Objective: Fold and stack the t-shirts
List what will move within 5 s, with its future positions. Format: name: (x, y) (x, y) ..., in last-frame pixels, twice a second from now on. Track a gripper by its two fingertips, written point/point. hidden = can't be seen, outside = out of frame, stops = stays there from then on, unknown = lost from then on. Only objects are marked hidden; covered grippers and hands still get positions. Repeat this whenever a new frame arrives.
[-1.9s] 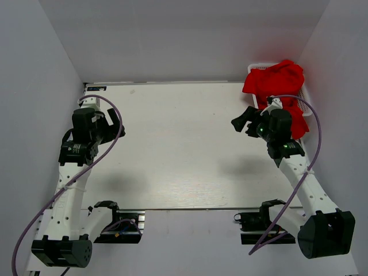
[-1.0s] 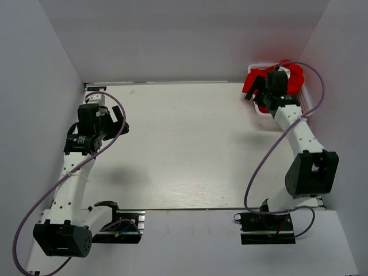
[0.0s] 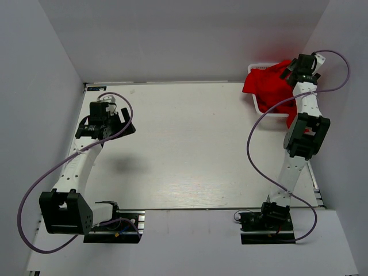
red t-shirt: (279, 80) (279, 80) (279, 80) (279, 79) (285, 71) (296, 48) (259, 60) (222, 96) (199, 121) (195, 138) (194, 144)
robot's left gripper: (117, 134)/(134, 129) (118, 134)/(135, 128) (119, 135)/(136, 130) (119, 135)/(136, 129) (120, 132)/(137, 127) (122, 132)/(139, 127) (121, 131)/(138, 126) (119, 136)/(136, 131) (117, 137)/(134, 132) (117, 141)/(134, 135) (122, 145)/(139, 140)
robot's right gripper: (287, 78)/(301, 87) (285, 79)/(297, 88) (285, 85)/(285, 85) (290, 78)/(290, 78) (305, 43)/(305, 43) outside outside (226, 57)/(226, 57) (201, 78)/(201, 78) (187, 129)/(191, 128) (195, 125)/(210, 123)

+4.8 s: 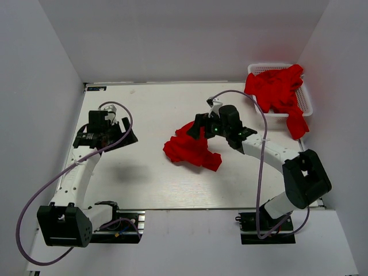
red t-shirt: (194, 144) (194, 144) (194, 144) (194, 144) (194, 144) (194, 145) (193, 145) (192, 145) (190, 145) (189, 141) (197, 118)
robot's left gripper: (120, 145)/(137, 140) (129, 142)/(145, 138) (141, 148)/(157, 145) (149, 149)/(166, 148) (159, 146)/(170, 146) (170, 146)/(170, 146) (164, 150)/(164, 150) (162, 151)/(162, 151) (161, 152)/(161, 152) (155, 152)/(155, 152) (140, 99)/(140, 99)
robot's right gripper: (187, 132)/(200, 128) (212, 126)/(229, 128) (223, 150)/(241, 152) (222, 152)/(239, 154) (223, 154)/(240, 156) (224, 156)/(241, 159) (220, 157)/(237, 159) (215, 159)/(230, 160) (213, 158)/(218, 158) (219, 155)/(219, 155) (251, 103)/(251, 103)

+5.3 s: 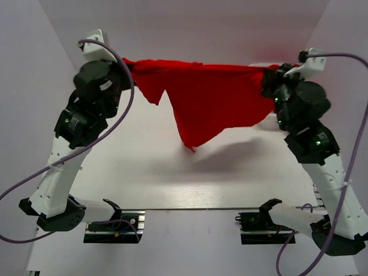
red t-shirt: (207, 94) (198, 80) (189, 65) (181, 58) (178, 131) stops
robot's left gripper: (125, 64)/(125, 64) (115, 49)/(115, 49) (133, 39)/(133, 39) (110, 38)/(110, 38) (134, 167)/(142, 165) (125, 164)/(144, 156) (118, 171)/(136, 162) (123, 164)/(138, 156) (129, 163)/(138, 159) (134, 158)/(134, 158) (123, 165)/(123, 165)
robot's right gripper: (268, 68)/(268, 68) (273, 49)/(273, 49) (238, 47)/(238, 47) (239, 35)/(239, 35) (217, 148)/(232, 146) (225, 141)/(242, 141) (228, 142)/(246, 143) (229, 144)/(247, 146) (229, 145)/(247, 147) (231, 146)/(248, 148) (233, 145)/(251, 149)

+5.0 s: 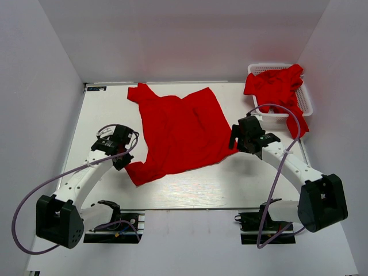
red t-shirt: (180, 133) (179, 134) (179, 134) (179, 134) (179, 134) (179, 134) (179, 134) (179, 134) (179, 134) (179, 132) (181, 125)
robot's left gripper: (125, 164)/(125, 164) (119, 171)/(119, 171) (119, 172)/(119, 172) (119, 172)/(119, 172) (118, 172)/(118, 172) (118, 172)/(118, 172) (118, 172)/(118, 172) (118, 170)/(118, 170) (118, 171)/(118, 171) (118, 171)/(118, 171) (110, 134)/(110, 134)
robot's right gripper: (233, 145)/(250, 148) (231, 146)/(248, 150) (226, 139)/(241, 145) (232, 144)/(234, 145) (235, 147)/(235, 147) (233, 143)/(236, 144) (227, 139)/(243, 145) (227, 141)/(243, 148) (229, 145)/(241, 151) (234, 148)/(234, 148) (240, 116)/(240, 116)

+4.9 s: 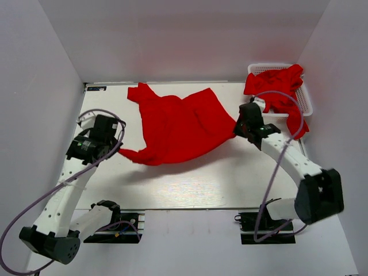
red t-shirt: (178, 127) (197, 113) (204, 110) (186, 111) (165, 65) (163, 72) (169, 107) (175, 138) (175, 135) (174, 130) (174, 127)
robot's left gripper: (113, 147)/(113, 147) (71, 88)/(71, 88) (49, 65)/(49, 65) (112, 37)/(112, 37) (96, 9)/(96, 9) (117, 128)/(117, 128) (126, 174)/(126, 174) (127, 169)/(127, 169) (123, 147)/(123, 147) (118, 134)/(118, 134) (115, 129)/(115, 129)
robot's right gripper: (237, 129)/(237, 129) (275, 63)/(275, 63) (326, 31)/(326, 31) (250, 51)/(250, 51) (248, 18)/(248, 18) (225, 116)/(225, 116) (229, 156)/(229, 156) (234, 160)/(234, 160) (237, 156)/(237, 156) (238, 145)/(238, 145) (238, 137)/(238, 137)

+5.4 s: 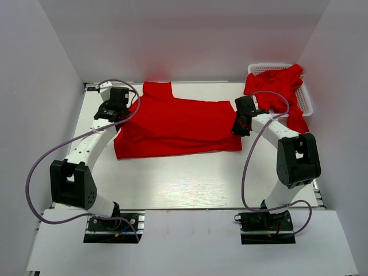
robot's left gripper: (119, 112)/(119, 112) (123, 110)/(123, 110) (127, 108)/(127, 108) (129, 107)/(129, 107) (120, 104)/(136, 97) (112, 145)/(129, 136) (114, 160)/(129, 149) (116, 164)/(130, 154) (119, 160)/(132, 151) (116, 155)/(131, 145) (119, 157)/(128, 151)
robot's right gripper: (236, 134)/(236, 134) (236, 134)/(236, 134) (237, 133)/(237, 133) (234, 131)/(238, 132) (230, 121)/(246, 126) (233, 139)/(250, 144) (233, 141)/(249, 146) (233, 145)/(246, 150) stops

